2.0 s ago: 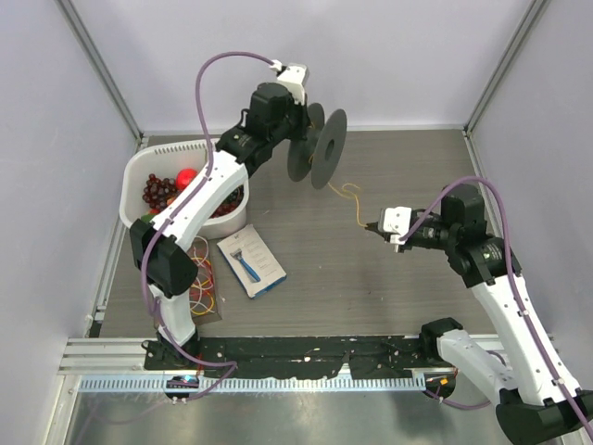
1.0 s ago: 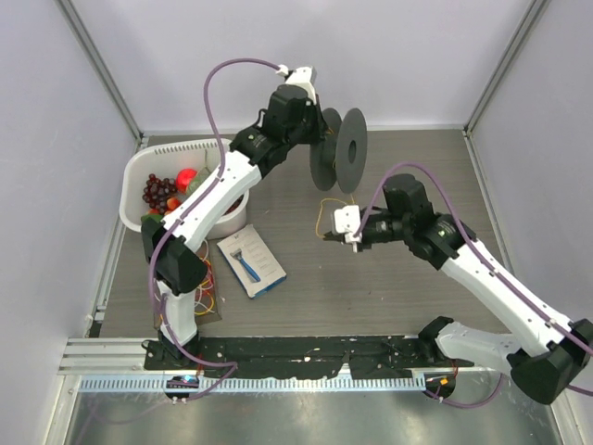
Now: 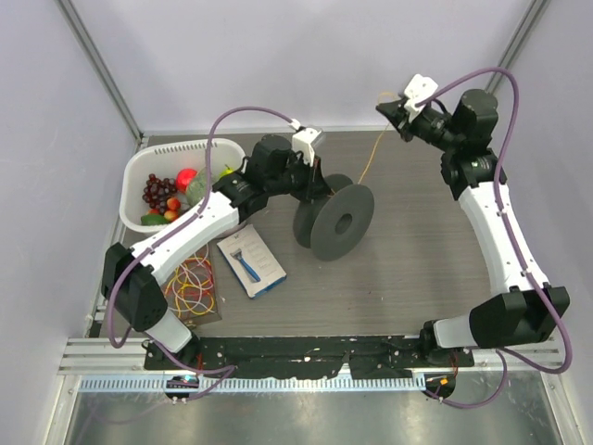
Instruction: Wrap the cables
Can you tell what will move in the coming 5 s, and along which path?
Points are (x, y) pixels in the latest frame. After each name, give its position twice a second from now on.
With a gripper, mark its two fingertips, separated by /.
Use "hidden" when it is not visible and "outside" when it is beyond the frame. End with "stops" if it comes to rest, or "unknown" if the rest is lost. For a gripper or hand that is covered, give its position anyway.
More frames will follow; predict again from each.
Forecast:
dark grey spool: (334, 217) (321, 180) (308, 143) (297, 113) (301, 110) (332, 153) (335, 180) (338, 189) (341, 198) (336, 209) (333, 217)
thin yellow cable: (371, 159) (366, 161) (361, 162) (357, 162) (334, 173) hidden (324, 171) (319, 178) (313, 184) (320, 184) (328, 188)
robot's left gripper: (329, 189)/(330, 189) (325, 175)/(325, 175) (296, 127)/(296, 127) (272, 102)/(273, 101) (273, 94)/(273, 93) (315, 133)/(315, 133) (321, 153)/(322, 153) (325, 144)/(326, 143) (328, 170)/(329, 170) (321, 177)/(322, 177) (318, 182)/(319, 183)
robot's right gripper: (379, 106)/(379, 106) (407, 104)/(407, 104) (399, 152)/(399, 152) (386, 212)/(386, 212) (349, 248)/(349, 248) (333, 208)/(333, 208) (327, 204)/(327, 204) (311, 231)/(311, 231) (295, 197)/(295, 197) (318, 179)/(318, 179) (349, 196)/(349, 196)

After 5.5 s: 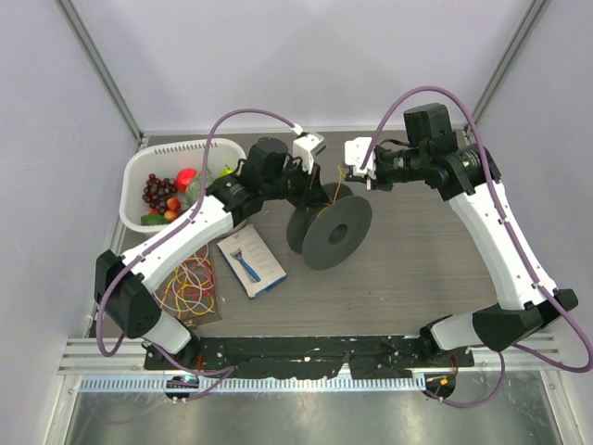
dark grey spool: (329, 225) (335, 230) (332, 186) (331, 140) (338, 130) (347, 134) (349, 133) (346, 137) (342, 137) stops
thin yellow cable: (336, 192) (346, 185) hidden hidden hidden (345, 145) (343, 141) stops
robot's left gripper: (327, 197)/(328, 197) (331, 197)/(332, 198) (306, 150)/(307, 149) (303, 120)/(303, 120) (318, 115)/(319, 115) (326, 129)/(327, 129) (325, 131)/(325, 131) (324, 137)/(324, 136) (320, 138)/(320, 138) (321, 142)/(323, 139) (323, 149)/(326, 144)
robot's right gripper: (346, 177)/(346, 177) (365, 166)/(365, 166) (382, 171)/(382, 171) (367, 169)/(367, 169) (367, 154)/(367, 154) (362, 159)/(362, 159) (359, 153)/(359, 153) (357, 155)/(357, 155) (353, 154)/(353, 154) (354, 149)/(354, 149) (353, 147)/(353, 147)

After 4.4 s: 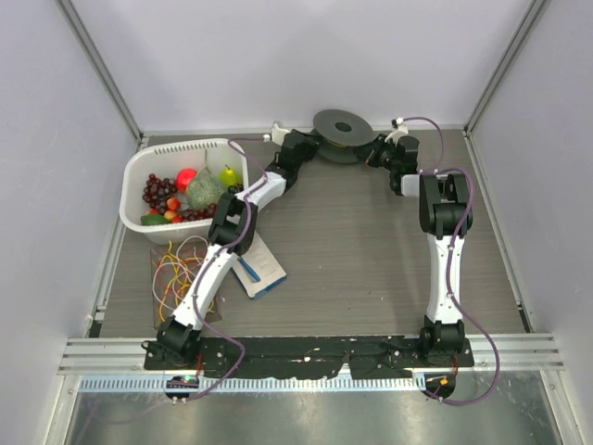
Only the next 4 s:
thin yellow cable: (337, 145) (339, 145) hidden hidden hidden hidden hidden (340, 179) (341, 180)
robot's left gripper: (321, 141)/(322, 138) (323, 149)/(326, 144) (325, 156)/(330, 147) (327, 164)/(334, 155) (332, 182)/(339, 171) (332, 196)/(342, 182) (329, 180)/(344, 164) (298, 153)/(321, 139) (231, 141)/(255, 133)
robot's right gripper: (354, 151)/(354, 151) (353, 146)/(353, 146) (353, 146)/(353, 146) (353, 147)/(353, 147) (353, 148)/(353, 148) (351, 154)/(353, 155) (354, 159)/(361, 163) (385, 156)/(398, 160) (397, 156)/(420, 158)

